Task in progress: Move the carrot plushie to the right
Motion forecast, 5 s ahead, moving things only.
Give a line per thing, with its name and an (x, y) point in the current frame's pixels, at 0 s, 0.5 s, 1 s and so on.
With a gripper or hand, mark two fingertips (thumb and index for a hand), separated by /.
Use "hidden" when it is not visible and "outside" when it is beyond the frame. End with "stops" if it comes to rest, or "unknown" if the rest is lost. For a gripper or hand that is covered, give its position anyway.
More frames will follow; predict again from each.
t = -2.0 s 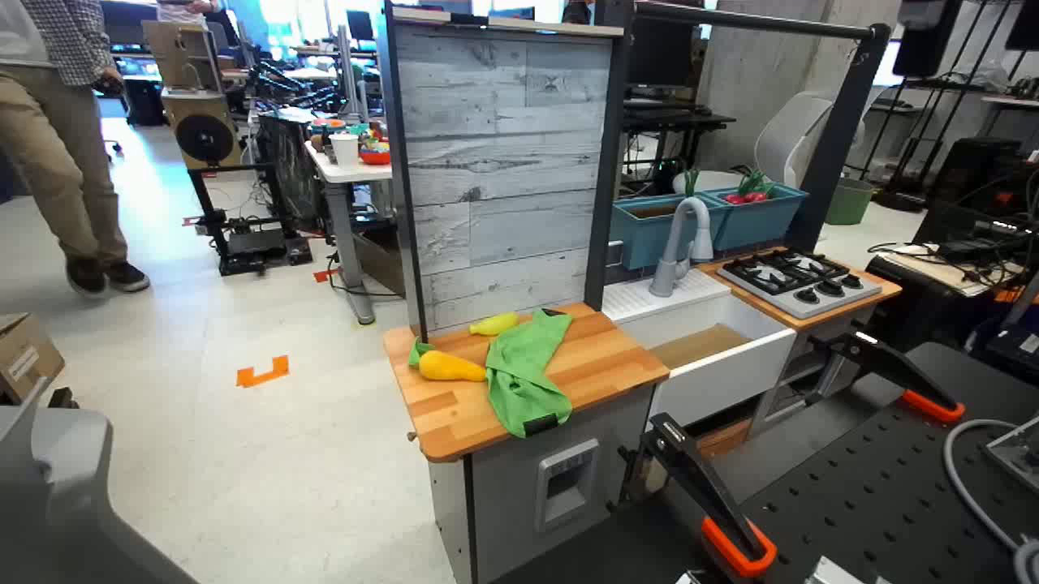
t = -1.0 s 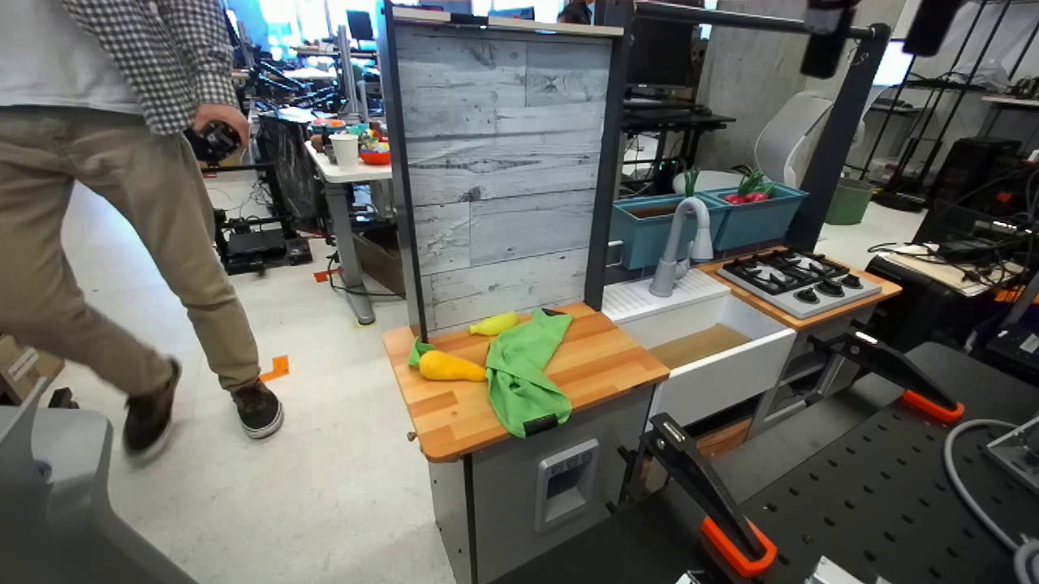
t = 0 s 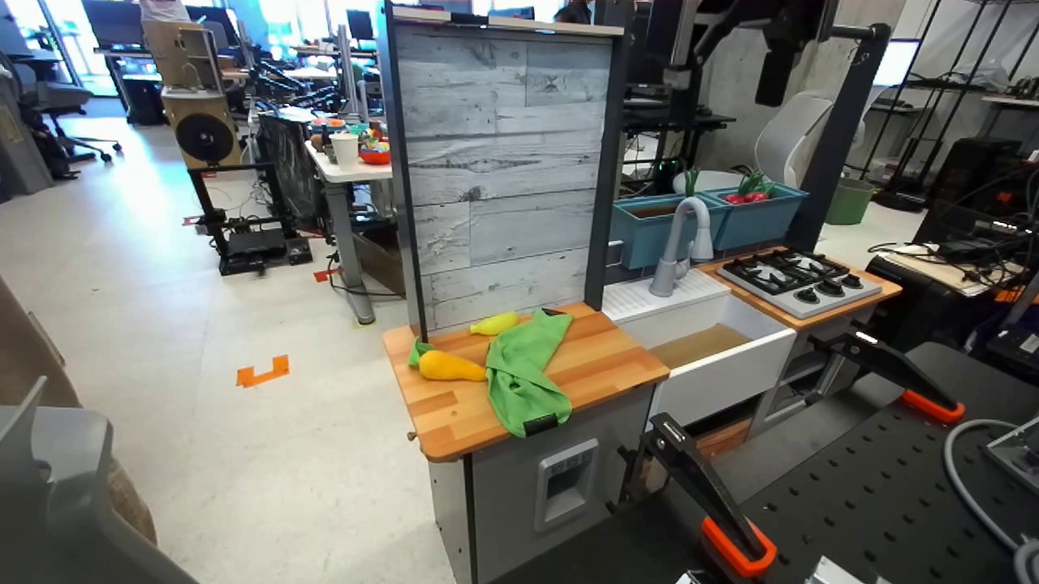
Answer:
gray office chair: (58, 506) (59, 506) (60, 506) (63, 506) (79, 505) (78, 511) (68, 514) (37, 544) (16, 573) stops
gripper: (766, 104)/(687, 122) (753, 107)/(675, 130) (656, 150)/(587, 181) (545, 226)/(489, 260) (506, 290)/(462, 324) (503, 314)/(467, 348) (501, 323)/(470, 358) (482, 334)/(453, 372) (477, 341)/(450, 383) stops

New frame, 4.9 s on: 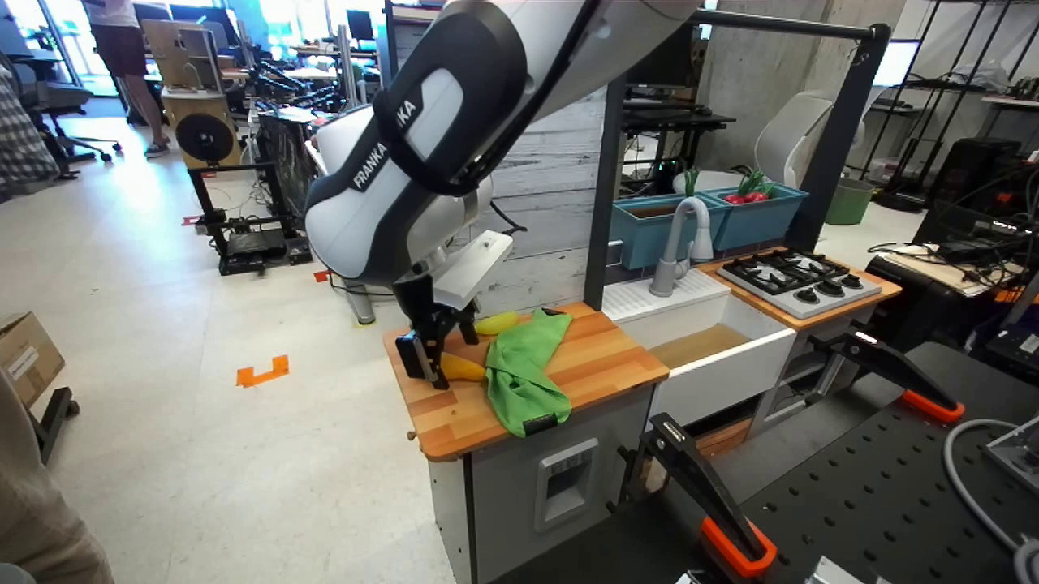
orange carrot plushie: (446, 365) (446, 365) (445, 368) (445, 367) (437, 375) (440, 363) (504, 335) (571, 319) (608, 327) (613, 339) (611, 342)
gray office chair: (13, 576) hidden hidden hidden hidden hidden hidden (47, 542) (92, 506) (139, 464) (141, 451)
person's hand: outside outside outside outside outside outside outside (42, 477)/(71, 493) (36, 429)/(101, 413) (29, 381)/(130, 333) outside
gripper: (473, 344)/(446, 386) (469, 359)/(442, 397) (464, 375)/(452, 392) (463, 379)/(459, 384) (452, 387)/(449, 393) (453, 377)/(449, 383) (510, 346)/(505, 351) (590, 331)/(585, 334) (621, 338)/(616, 341) (624, 363)/(619, 366) (626, 355)/(606, 366)

